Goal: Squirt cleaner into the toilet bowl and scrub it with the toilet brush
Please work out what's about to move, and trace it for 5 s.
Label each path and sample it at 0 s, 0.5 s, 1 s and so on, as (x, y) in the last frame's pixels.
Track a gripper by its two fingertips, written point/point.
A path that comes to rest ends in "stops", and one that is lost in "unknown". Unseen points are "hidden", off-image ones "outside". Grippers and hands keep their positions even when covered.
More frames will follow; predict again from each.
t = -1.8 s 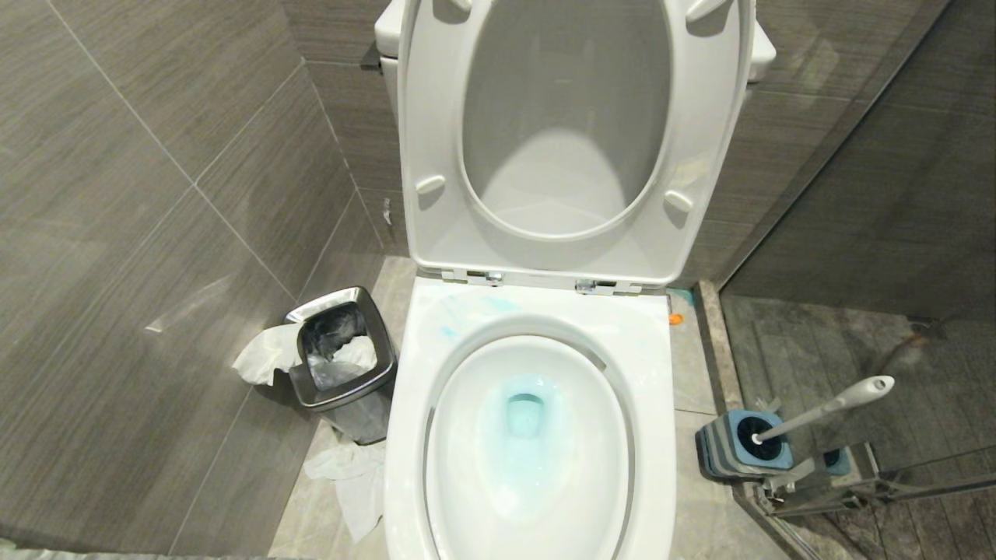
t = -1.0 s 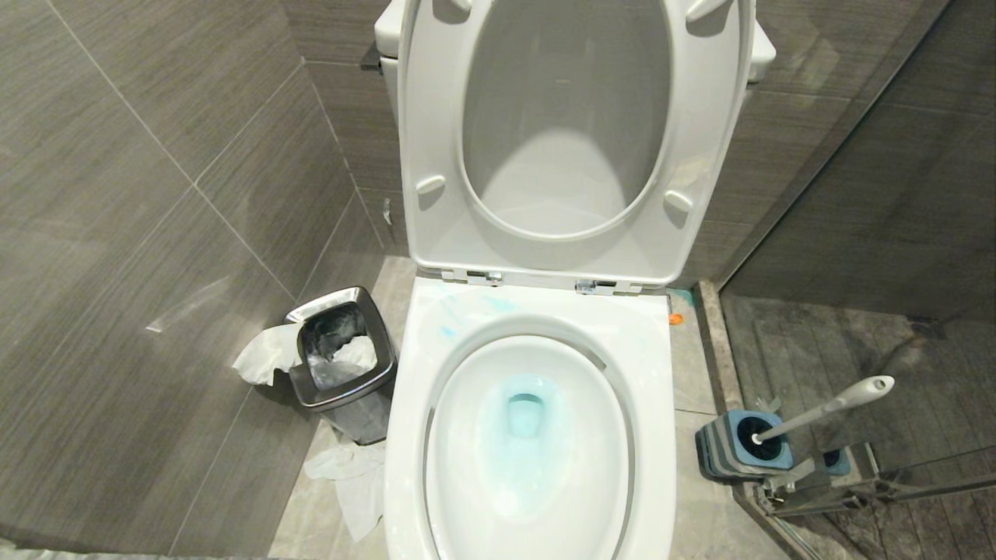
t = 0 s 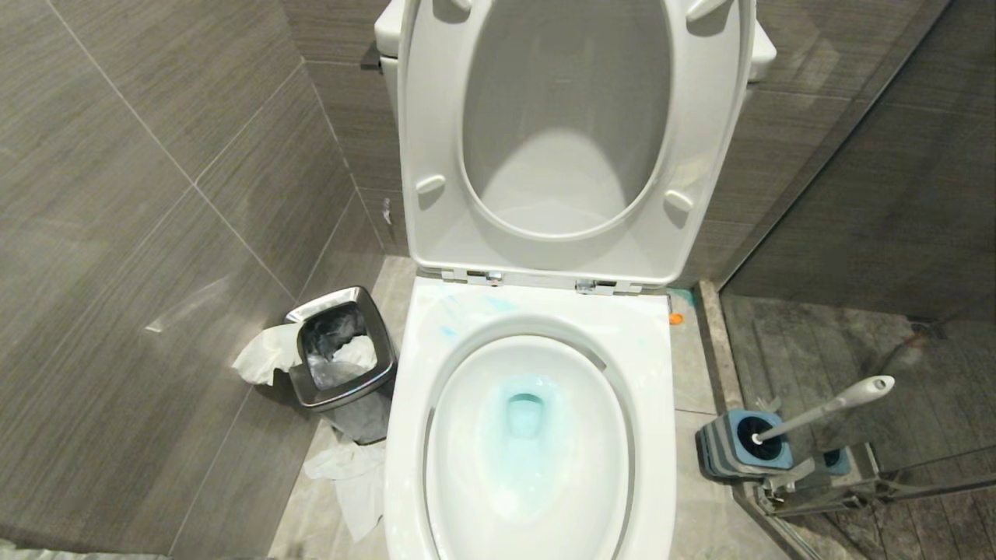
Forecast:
white toilet lid: (570, 96) (570, 96) (570, 96) (570, 96) (570, 96) (570, 96) (570, 96) (570, 96) (570, 96) (570, 94) (579, 67)
white toilet seat ring: (568, 106) (568, 106) (568, 106) (568, 106) (568, 106) (568, 106) (568, 106) (568, 106) (568, 106) (569, 104) (578, 75)
chrome flush lever: (370, 59) (370, 59) (370, 59) (370, 59) (370, 59) (370, 59) (370, 59) (370, 59) (370, 59) (369, 56) (346, 11)
robot's left gripper: outside (33, 182)/(36, 183) (162, 85)/(164, 85) (232, 73)/(234, 72) (276, 51)/(278, 51) (252, 44)/(254, 43) (224, 80)/(226, 80) (217, 37)/(219, 37) outside outside outside

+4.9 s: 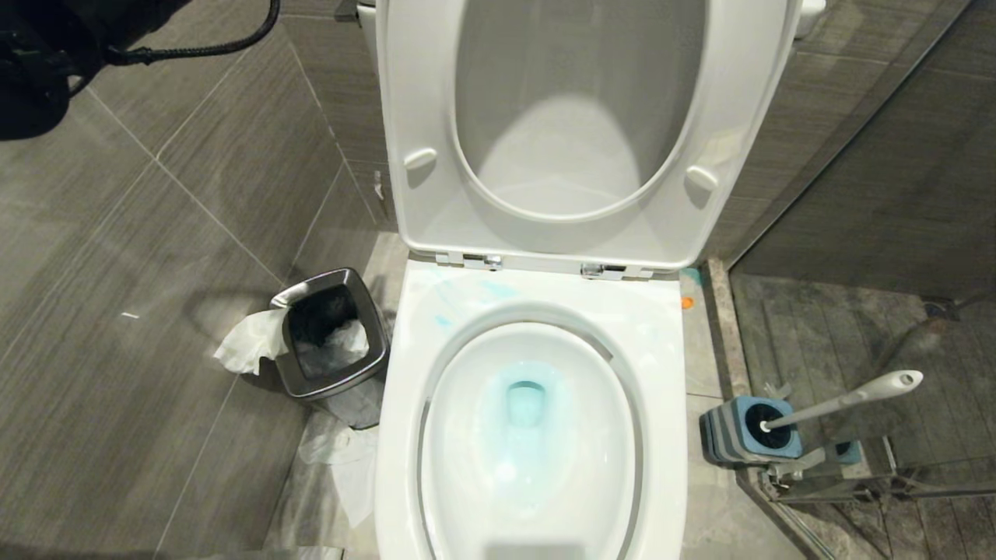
white toilet lid: (579, 68) (582, 60) (591, 42) stops
white toilet seat ring: (577, 76) (580, 67) (589, 51) stops
robot's left gripper: outside outside outside outside outside outside outside outside (351, 3)/(353, 2) (364, 33)/(366, 32) (364, 30)/(366, 30)

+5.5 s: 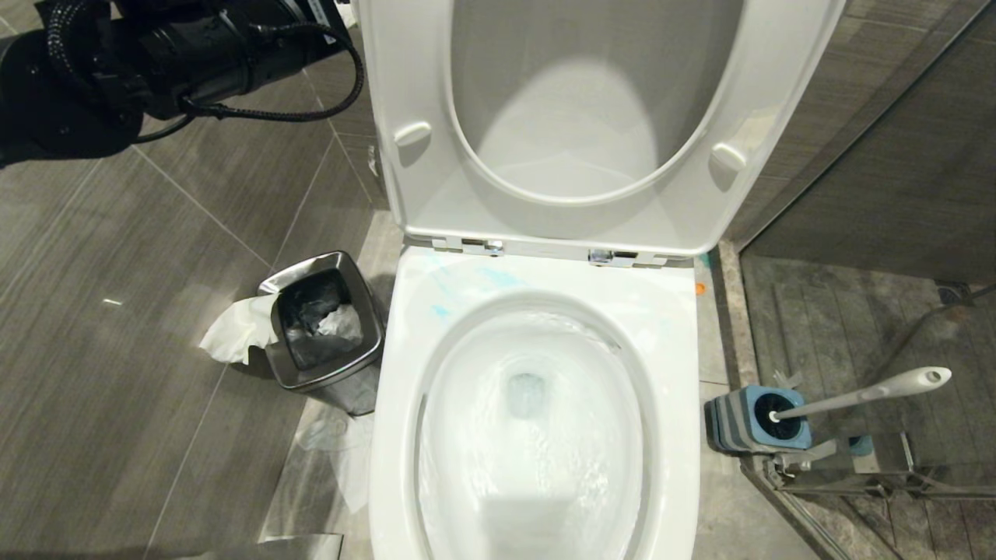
robot's left gripper: (360, 24)/(362, 23) outside outside outside outside outside outside outside outside outside outside

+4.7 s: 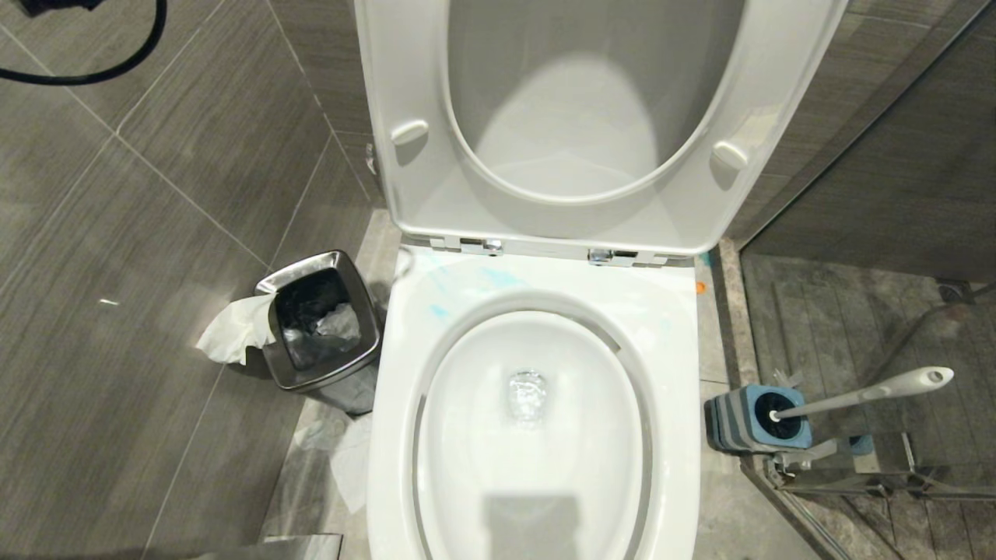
white toilet lid: (593, 37) (595, 37) (601, 37) (610, 44) (619, 50) (627, 61) (635, 75) (627, 126) (582, 202) (560, 243) (555, 263)
white toilet seat ring: (591, 47) (593, 47) (599, 50) (610, 78) (621, 107) (626, 217) (626, 383) (607, 377) (570, 357) (552, 356) (548, 367)
chrome flush lever: hidden hidden hidden hidden hidden hidden hidden (350, 18) (378, 79) (397, 126) (403, 143)
robot's left gripper: outside outside outside outside (290, 18)/(289, 13) outside outside outside outside outside (90, 61)/(85, 55)

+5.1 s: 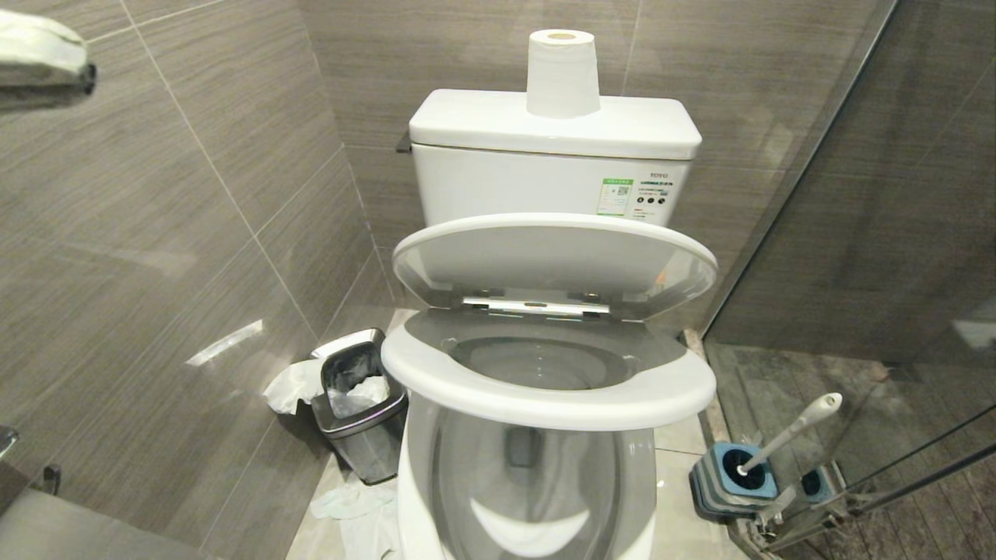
white toilet lid: (554, 266) (554, 278) (552, 289) (552, 299) (552, 310) (551, 353) (547, 393) (544, 415) (541, 433) (538, 440) (535, 447)
white toilet seat ring: (548, 369) (546, 382) (546, 393) (545, 404) (543, 414) (543, 421) (541, 429) (540, 437) (538, 445) (536, 450) (533, 455)
robot's left gripper: (115, 80)/(111, 75) (363, 107)/(365, 107) (438, 155)/(439, 155) (449, 214)/(451, 214) (468, 261)/(470, 262) (488, 324)/(490, 325) (487, 368)/(488, 369) (484, 386)/(485, 387) (480, 406)/(481, 407) (483, 427)/(484, 428) (483, 444)/(484, 445)

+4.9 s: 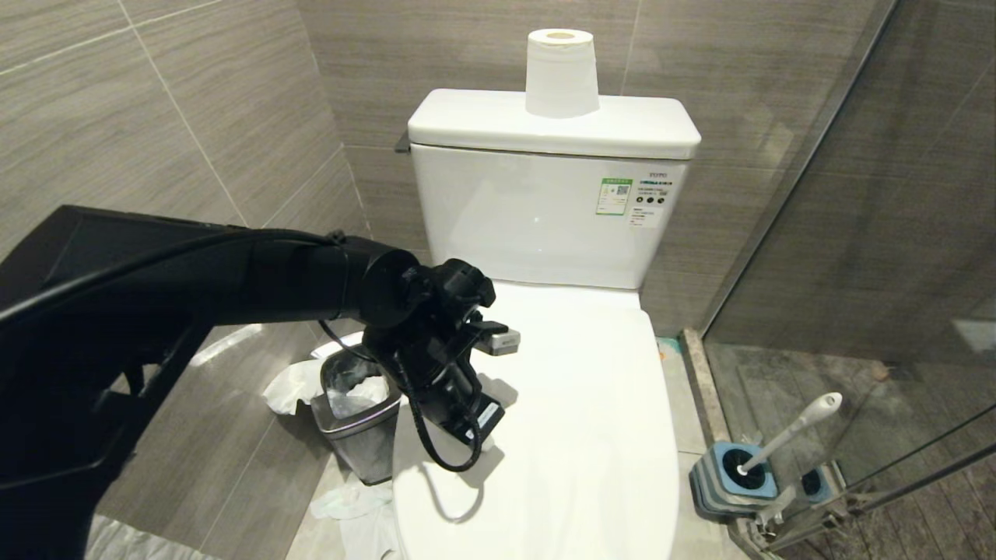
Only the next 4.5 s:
robot's left gripper: (483, 441)/(484, 442) (485, 453)/(486, 454) (484, 459)/(485, 460) (487, 464)/(489, 465) (488, 467)/(489, 468) (486, 446)/(487, 447) (457, 388)/(459, 389) (410, 345)/(412, 345) (320, 251)/(322, 250) (182, 145)/(185, 145)

